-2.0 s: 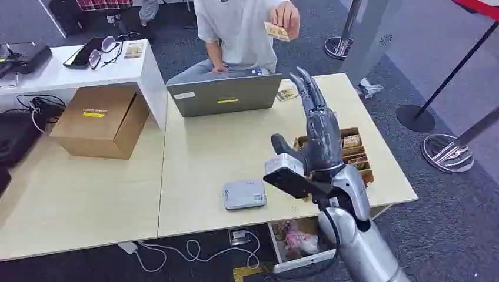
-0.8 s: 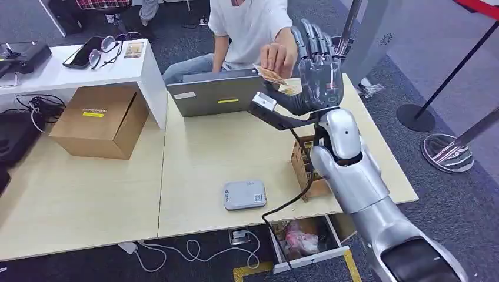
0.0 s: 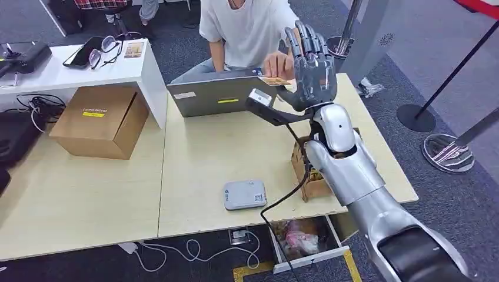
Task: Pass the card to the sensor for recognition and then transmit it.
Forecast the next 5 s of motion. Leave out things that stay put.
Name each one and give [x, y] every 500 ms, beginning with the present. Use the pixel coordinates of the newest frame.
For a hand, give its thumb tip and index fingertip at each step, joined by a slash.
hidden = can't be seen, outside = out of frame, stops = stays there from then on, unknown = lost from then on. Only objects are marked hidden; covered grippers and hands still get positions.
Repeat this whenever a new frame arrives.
yellow printed card: [274, 80] [284, 79] [285, 72] [285, 69] [280, 74] [256, 96] [255, 129] [257, 167] [259, 180] [260, 182] [250, 190]
robot hand: [277, 86]/[287, 29] [278, 83]/[284, 30] [280, 73]/[282, 52] [281, 69]/[280, 62] [278, 73]/[277, 65] [268, 91]/[266, 83] [268, 124]/[267, 116] [267, 162]/[269, 154] [269, 174]/[271, 167] [269, 178]/[272, 171] [258, 186]/[260, 178]
human hand: [267, 72]/[274, 77] [276, 73]/[281, 77] [275, 67]/[281, 70] [275, 65]/[280, 72] outside [326, 130]/[339, 136] [319, 119]/[330, 122] [306, 100]/[314, 105] [306, 105]/[312, 110] [306, 110]/[312, 114] [306, 113]/[311, 117]

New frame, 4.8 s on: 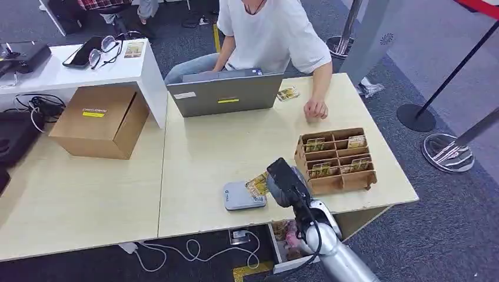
yellow printed card: [260, 184] [233, 199] [231, 201] [233, 201] [240, 200] [243, 197] [246, 198] [248, 199] [247, 198] [246, 198] [248, 191]
robot hand: [270, 180]/[272, 173] [241, 194]/[242, 186] [239, 196]/[241, 188] [241, 196]/[242, 189] [247, 195]/[248, 187] [250, 193]/[252, 185] [253, 192]/[254, 184] [254, 193]/[255, 185] [254, 192]/[254, 184] [253, 192]/[253, 184] [253, 184]/[252, 176]

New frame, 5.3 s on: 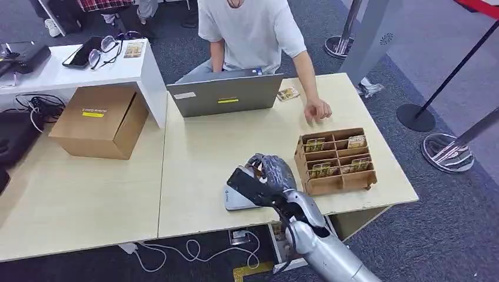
yellow printed card: [251, 180] [249, 127] [267, 51] [267, 50] [261, 46] [254, 45] hidden hidden [289, 92] stops
robot hand: [254, 173]/[249, 165] [261, 122]/[260, 113] [273, 49]/[270, 40] [270, 46]/[266, 36] [259, 44]/[252, 32] [240, 54]/[240, 28] [218, 72]/[240, 16] [240, 102]/[248, 40] [272, 135]/[257, 73] [282, 151]/[265, 92] [277, 156]/[274, 103]
human hand: [306, 115]/[314, 118] [306, 82]/[323, 65] [264, 59]/[258, 64] [260, 57]/[250, 60] [254, 42]/[242, 46] [259, 49]/[251, 53] [287, 70]/[289, 76] [302, 83]/[307, 89] [314, 95]/[321, 99] [318, 100]/[327, 103] [318, 99]/[327, 103]

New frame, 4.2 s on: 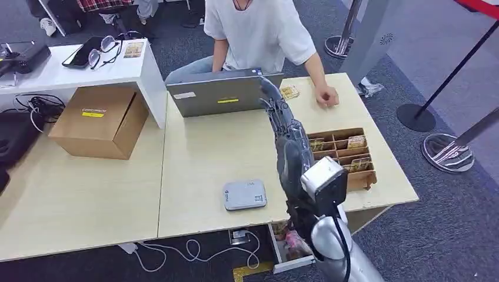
robot hand: [285, 148]/[260, 86] [280, 153]/[269, 97] [275, 158]/[277, 108] [270, 164]/[285, 118] [282, 167]/[290, 121] [295, 169]/[294, 124] [302, 164]/[296, 121] [306, 153]/[295, 113] [328, 159]/[319, 122] [336, 162]/[326, 127] [331, 163]/[320, 129]

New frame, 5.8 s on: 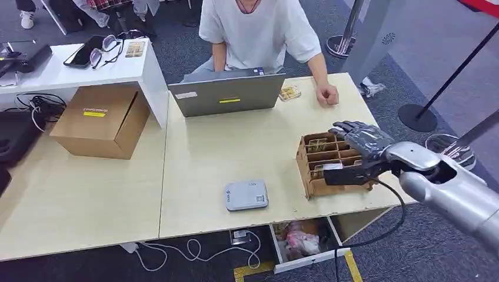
robot hand: [337, 162]/[328, 130] [358, 169]/[350, 139] [364, 176]/[353, 143] [359, 170]/[349, 139] [354, 166]/[342, 136] [350, 164]/[337, 136] [351, 164]/[337, 136] [358, 162]/[349, 140] [359, 161]/[351, 146] [358, 163]/[351, 150] [355, 166]/[349, 153]

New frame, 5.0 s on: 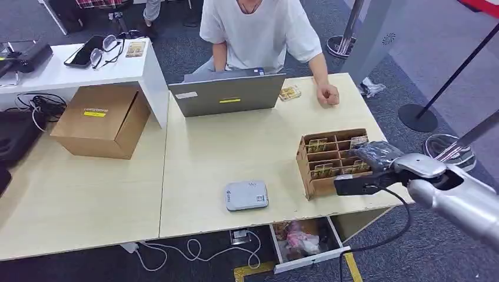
wooden card organizer: [336, 161] [336, 161] [344, 173] stops
robot hand: [355, 166]/[349, 153] [354, 165]/[348, 152] [356, 167]/[352, 159] [356, 166]/[352, 159] [356, 166]/[352, 158] [364, 162]/[360, 151] [371, 168]/[365, 149] [375, 183]/[367, 154] [382, 195]/[374, 167] [382, 201]/[373, 170] [379, 202]/[370, 167]

